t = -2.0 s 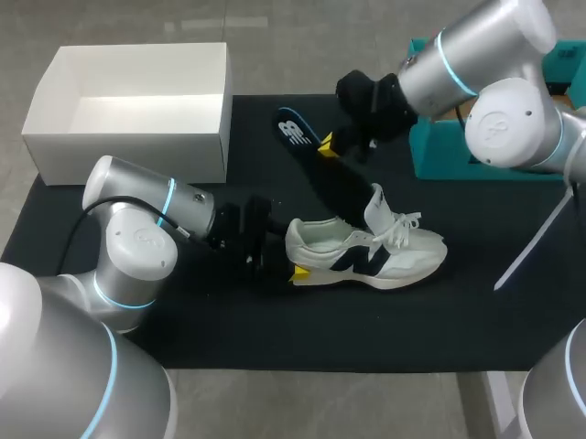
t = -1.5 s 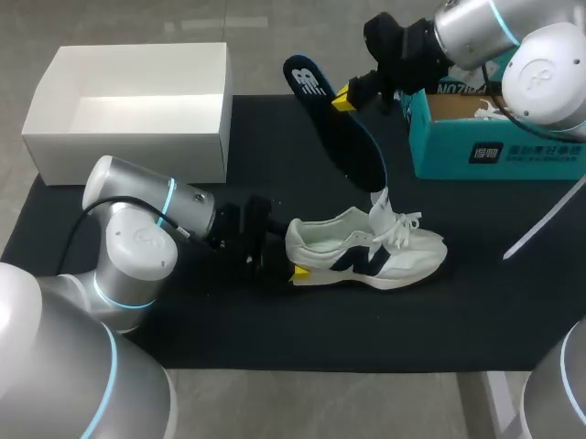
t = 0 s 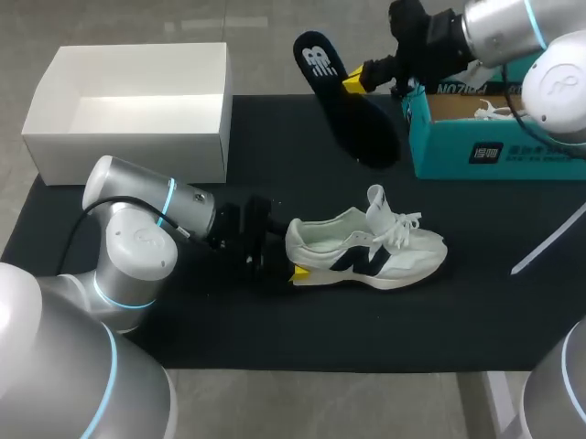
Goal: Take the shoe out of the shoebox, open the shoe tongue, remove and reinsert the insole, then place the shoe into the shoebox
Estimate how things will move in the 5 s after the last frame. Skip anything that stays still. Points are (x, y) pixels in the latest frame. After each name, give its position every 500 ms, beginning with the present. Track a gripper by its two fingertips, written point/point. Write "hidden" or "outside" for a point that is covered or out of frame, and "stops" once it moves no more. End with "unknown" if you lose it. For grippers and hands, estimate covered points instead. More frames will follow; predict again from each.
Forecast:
black and blue insole: (349, 103) (359, 83) (355, 82) (350, 107) (362, 125) (370, 145) (372, 154) (372, 156) stops
right gripper: (343, 83)/(348, 78) (364, 58)/(367, 59) (368, 59)/(370, 62) (358, 84)/(361, 87) (369, 99)/(372, 101) (380, 117)/(382, 119) (383, 126)/(385, 128) (383, 129)/(385, 130) stops

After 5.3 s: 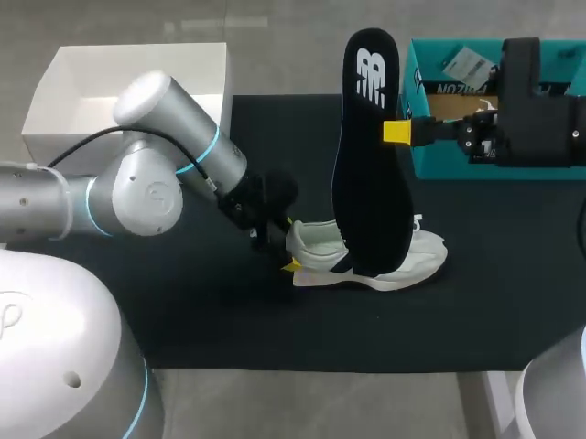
left gripper: (299, 269)/(299, 231) (297, 263)/(301, 226) (296, 261)/(302, 224) (296, 260)/(301, 223) (296, 260)/(301, 223) (296, 260)/(300, 223) (296, 257)/(301, 221) (306, 253)/(310, 217) (333, 248)/(335, 211) (352, 245)/(353, 209) (351, 245)/(349, 216)

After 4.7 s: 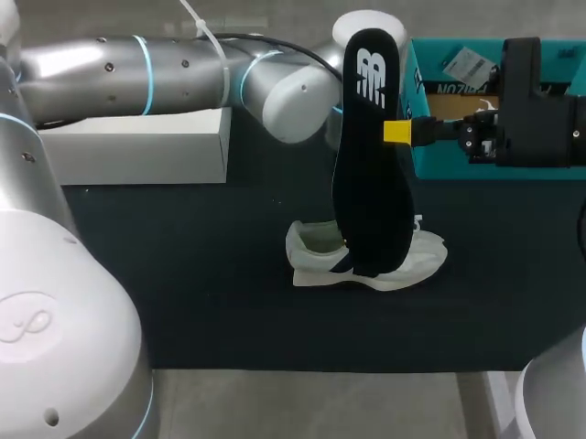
white sneaker: (364, 252) (363, 250) (359, 250) (334, 238) (309, 226) (306, 228) (317, 223) (326, 220) stops
left gripper: (353, 246)/(353, 210) (350, 245)/(347, 219) (336, 235)/(348, 219) (309, 217)/(334, 205) (283, 199)/(320, 192) (276, 195)/(316, 196) (297, 188)/(334, 190) (316, 180)/(354, 180) (325, 172)/(368, 167) (334, 164)/(382, 154) (336, 136)/(385, 118)

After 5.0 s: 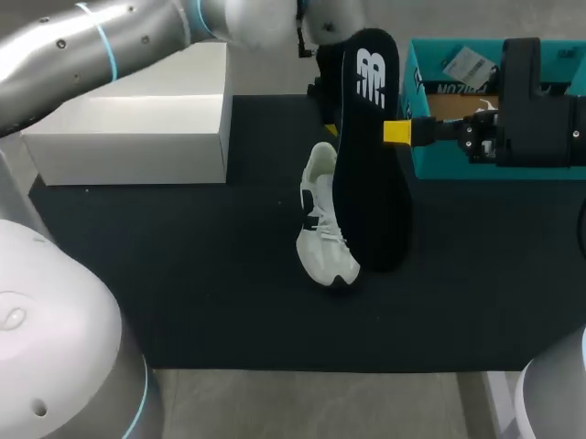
black and blue insole: (372, 159) (437, 105) (459, 92) (459, 92) (472, 80) (469, 66) (463, 56) (452, 52) (438, 48) (417, 45) (396, 41)
left gripper: (336, 136)/(385, 118) (350, 119)/(395, 93) (351, 119)/(392, 91) (351, 119)/(393, 91) (376, 81)/(412, 40) (394, 80)/(416, 30) (410, 79)/(422, 32) (422, 76)/(430, 51) (427, 72)/(432, 65) (408, 63)/(412, 54) (388, 54)/(392, 43)
right gripper: (383, 132)/(385, 134) (454, 77)/(456, 82) (476, 63)/(477, 70) (476, 64)/(477, 70) (493, 52)/(494, 58) (489, 41)/(490, 48) (481, 33)/(482, 41) (466, 30)/(468, 37) (458, 28)/(458, 39) (472, 31)/(464, 61) (486, 35)/(469, 82)

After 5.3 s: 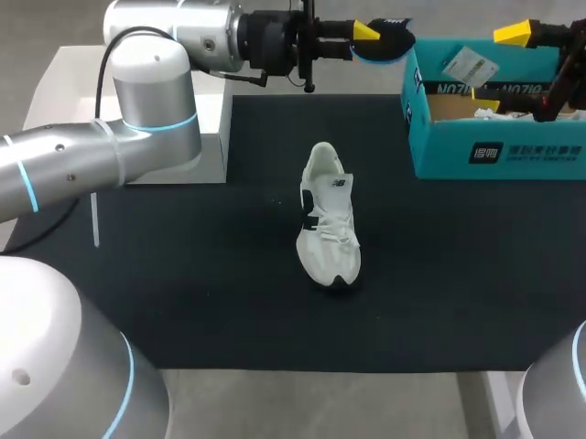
black and blue insole: (384, 39) (382, 32) (379, 24) (378, 38) (373, 50) (369, 54) (370, 58) (376, 72) (376, 76) (375, 75) (372, 73)
left gripper: (376, 48)/(380, 37) (372, 36)/(376, 32) (368, 23)/(372, 27) (364, 24)/(368, 30) (361, 28)/(365, 29) (361, 29)/(363, 26) (364, 31)/(366, 25) (369, 46)/(372, 40) (370, 51)/(374, 44) stops
right gripper: (494, 37)/(472, 95) (493, 34)/(472, 93) (492, 32)/(471, 92) (492, 32)/(471, 91) (492, 32)/(471, 91) (492, 32)/(471, 91) (492, 32)/(471, 91) (501, 6)/(487, 69) (480, 0)/(477, 37) (447, 0)/(457, 11) (412, 0)/(436, 6)

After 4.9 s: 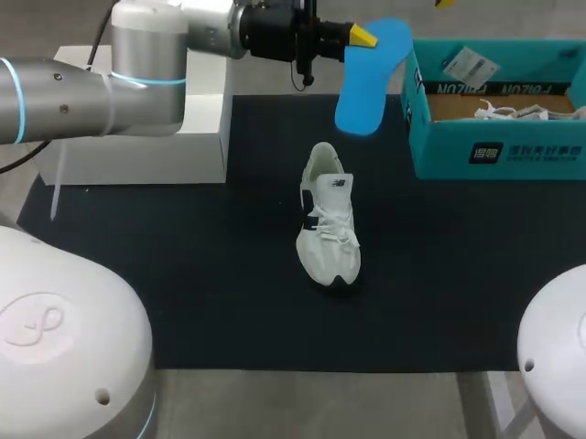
right gripper: (412, 0)/(436, 6) outside outside outside outside outside outside outside outside (412, 0)/(451, 19) (416, 10)/(464, 44)

